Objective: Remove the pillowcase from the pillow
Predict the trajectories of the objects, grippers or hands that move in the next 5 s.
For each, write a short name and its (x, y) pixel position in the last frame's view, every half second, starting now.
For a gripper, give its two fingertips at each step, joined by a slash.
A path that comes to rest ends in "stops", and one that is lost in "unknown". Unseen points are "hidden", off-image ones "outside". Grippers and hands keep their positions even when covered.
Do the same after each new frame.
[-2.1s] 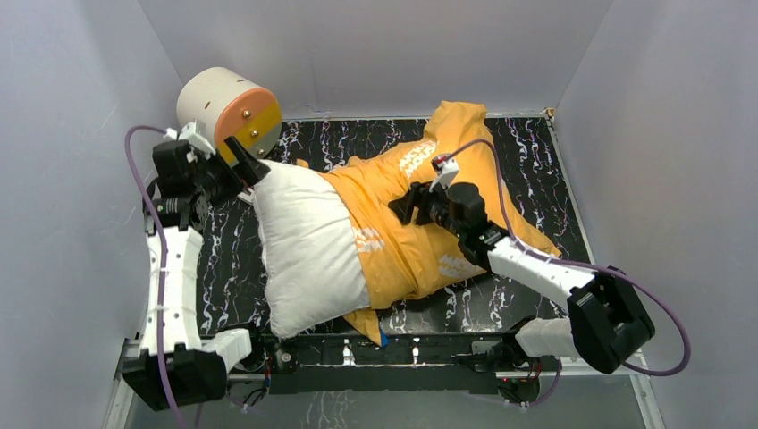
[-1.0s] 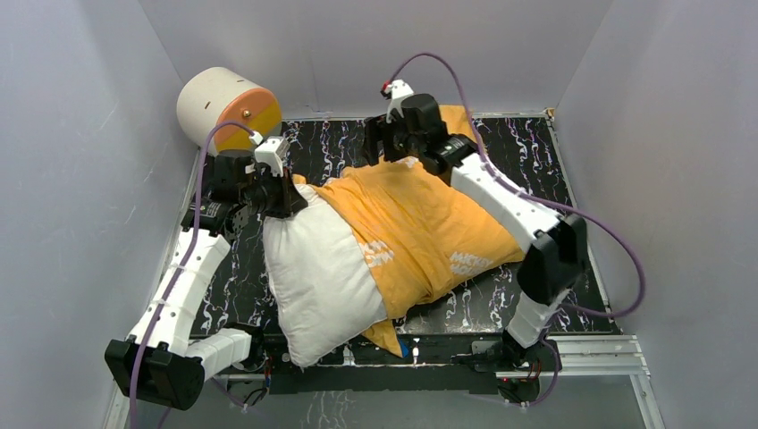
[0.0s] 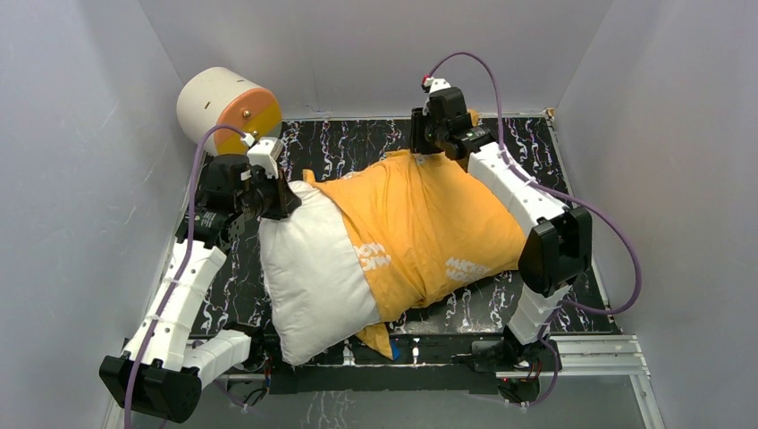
white pillow: (379, 245) (378, 249) (378, 248) (376, 247) (373, 250) (374, 243) (377, 232) (377, 222) (377, 220) (373, 214) (374, 209)
orange pillowcase: (423, 231) (423, 232) (425, 232) (427, 234) (427, 234) (432, 229) (429, 222) (426, 214) (426, 214) (428, 207) (428, 204)
robot's left gripper: (298, 200)/(300, 200) (297, 202)/(299, 202) (294, 201)/(296, 201) (291, 203)/(293, 204) (288, 206)/(290, 207) (291, 200)/(292, 200) (287, 154)/(313, 153) (242, 177)/(280, 165) (275, 262)/(304, 252) (298, 301)/(322, 289) (295, 292)/(317, 272)
robot's right gripper: (407, 144)/(417, 144) (342, 184)/(364, 174) (387, 166)/(387, 166) (378, 157)/(403, 153) (362, 184)/(367, 181) (381, 167)/(400, 163) (406, 218)/(427, 212) (421, 228)/(442, 228) (435, 252)/(455, 259) (432, 227)/(451, 241) (442, 235)/(459, 249)

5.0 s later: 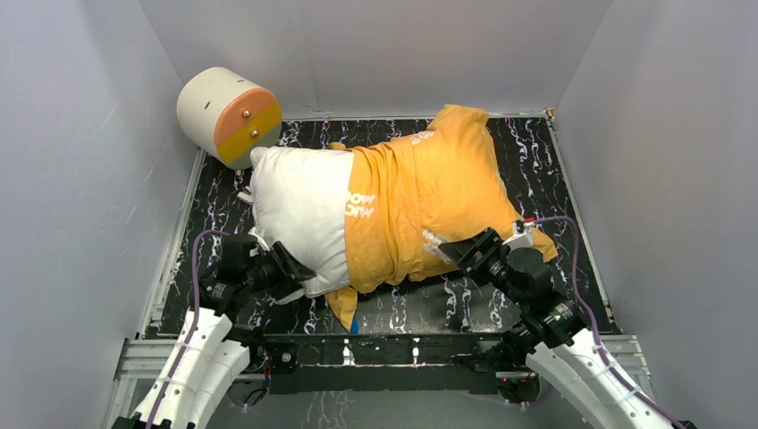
orange pillowcase: (428, 204) (427, 202) (426, 197) (432, 204) (431, 210) (431, 211) (433, 206) (435, 202) (440, 198) (448, 195) (456, 202)
robot's left gripper: (306, 280)/(313, 273) (307, 267)/(308, 266) (299, 255)/(300, 254) stops
robot's right gripper: (439, 247)/(452, 259) (412, 264)/(421, 271) (440, 240)/(440, 240) (464, 247)/(471, 251) (408, 240)/(425, 250) (414, 247)/(414, 247) (450, 223)/(450, 223) (408, 246)/(424, 251) (369, 259)/(391, 262) (419, 245)/(419, 245) (432, 251)/(445, 252)

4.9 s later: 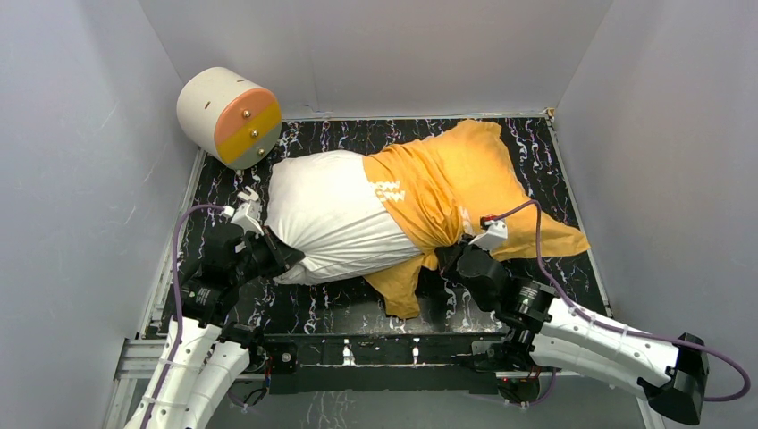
white pillow: (386, 205) (380, 211) (384, 216) (378, 221) (374, 224) stops
orange pillowcase: (458, 199) (448, 212) (450, 214) (444, 217) (434, 218) (430, 220) (432, 221) (432, 221) stops
robot's left gripper: (300, 253)/(301, 252) (292, 253)/(294, 253) (280, 255)/(302, 249) (289, 184)/(321, 180) (321, 206)/(323, 206) (320, 208)/(322, 208) (317, 205)/(319, 205) (315, 204)/(317, 204) (306, 204)/(308, 204) (302, 202)/(304, 201) (297, 204)/(299, 203)
robot's right gripper: (440, 248)/(440, 248) (407, 219)/(439, 213) (382, 206)/(409, 201) (368, 223)/(387, 223) (372, 219)/(400, 214) (383, 141)/(414, 139) (415, 150)/(415, 150) (411, 144)/(431, 143) (391, 160)/(397, 158) (413, 147)/(420, 147) (430, 191)/(453, 190)

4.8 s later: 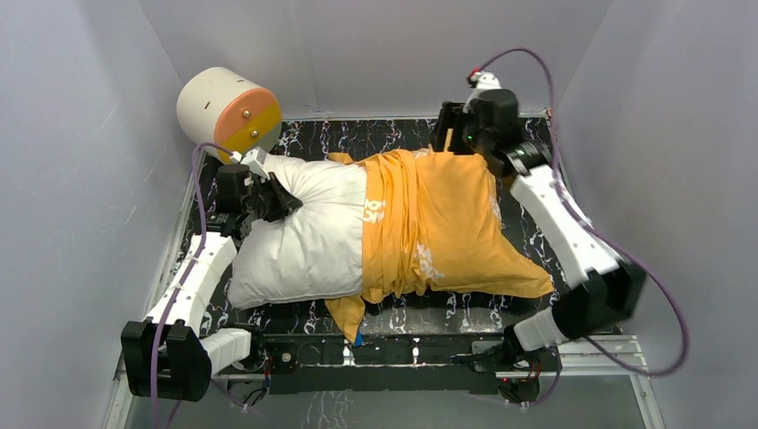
white pillow: (370, 226) (368, 225) (366, 224) (365, 219) (366, 214) (370, 216) (366, 219) (362, 219) (361, 213) (361, 204) (363, 200)
orange pillowcase: (436, 228) (433, 224) (431, 222) (430, 207) (432, 192) (437, 190) stops
robot's left gripper: (298, 203)/(299, 203) (298, 204)/(299, 204) (298, 204)/(300, 204) (296, 204)/(297, 203) (300, 207)/(301, 206) (300, 207)/(301, 206) (315, 202)/(344, 212) (358, 287)/(388, 284) (353, 292)/(373, 268) (332, 266)/(335, 264) (320, 270)/(335, 262)
robot's right gripper: (427, 138)/(452, 138) (425, 250)/(442, 253) (416, 280)/(432, 283) (422, 264)/(422, 264) (459, 242)/(459, 242) (463, 225)/(469, 227) (439, 253)/(457, 262) (437, 254)/(454, 265) (437, 254)/(452, 265) (411, 267)/(430, 273) (402, 244)/(404, 245)

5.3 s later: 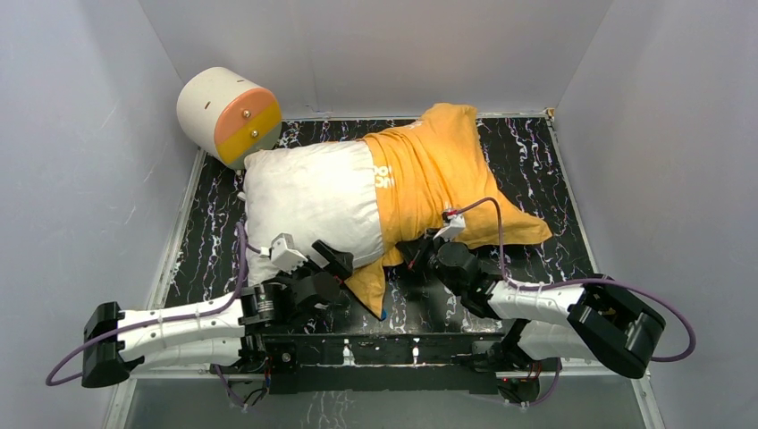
white pillow: (364, 198) (363, 203) (364, 207) (365, 211) (360, 209) (353, 213) (352, 213) (349, 206) (352, 207) (344, 214) (335, 222)
orange pillowcase: (438, 191) (436, 200) (436, 211) (436, 221) (428, 216) (423, 221) (421, 221) (413, 205) (417, 206) (409, 216) (400, 231)
robot's left gripper: (324, 271)/(350, 253) (332, 247)/(342, 237) (333, 247)/(334, 246) (319, 249)/(320, 248) (314, 249)/(315, 248) (303, 252)/(305, 251) (304, 254)/(305, 253) (306, 253)/(307, 251) (306, 255)/(307, 253) (288, 258)/(289, 257) (274, 262)/(276, 261)
robot's right gripper: (398, 243)/(398, 243) (378, 265)/(378, 265) (424, 264)/(424, 264) (412, 274)/(435, 278) (470, 262)/(470, 262) (467, 237)/(488, 246) (414, 268)/(440, 275) (452, 230)/(452, 230) (461, 233)/(461, 233) (500, 233)/(500, 233) (457, 235)/(473, 239)

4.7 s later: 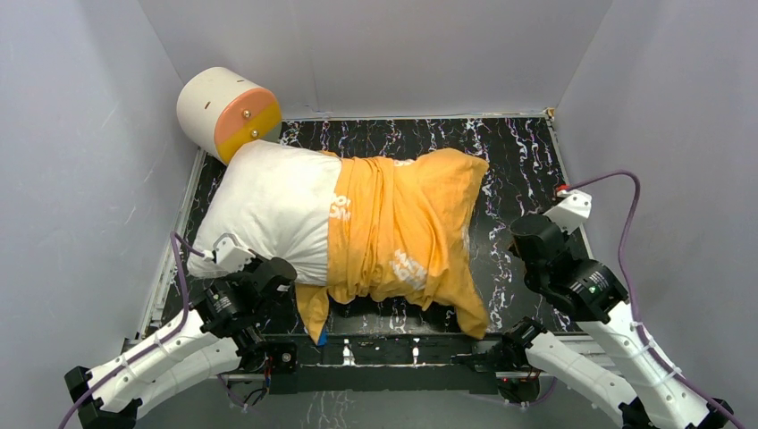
white pillow: (335, 222) (335, 223) (341, 215) (348, 208) (353, 213) (351, 216) (353, 223) (355, 228) (358, 232) (360, 238) (360, 238)
orange pillowcase: (399, 230) (400, 232) (409, 219) (422, 206) (435, 213) (436, 221) (434, 219) (434, 219) (438, 230) (443, 241) (442, 242)
robot's left gripper: (274, 262)/(276, 261) (278, 262)/(279, 261) (299, 260)/(301, 259) (303, 260)/(304, 259) (307, 259)/(308, 259) (303, 267)/(320, 263) (314, 190)/(354, 190) (322, 205)/(329, 204) (322, 217)/(324, 217) (321, 222)/(322, 221) (320, 227)/(320, 227)
robot's right gripper: (523, 229)/(523, 229) (430, 248)/(444, 250) (356, 293)/(384, 288) (409, 251)/(409, 251) (424, 247)/(438, 248) (377, 188)/(399, 188) (388, 231)/(401, 232) (393, 232)/(410, 233) (382, 143)/(416, 142) (427, 159)/(427, 159) (436, 146)/(455, 149)

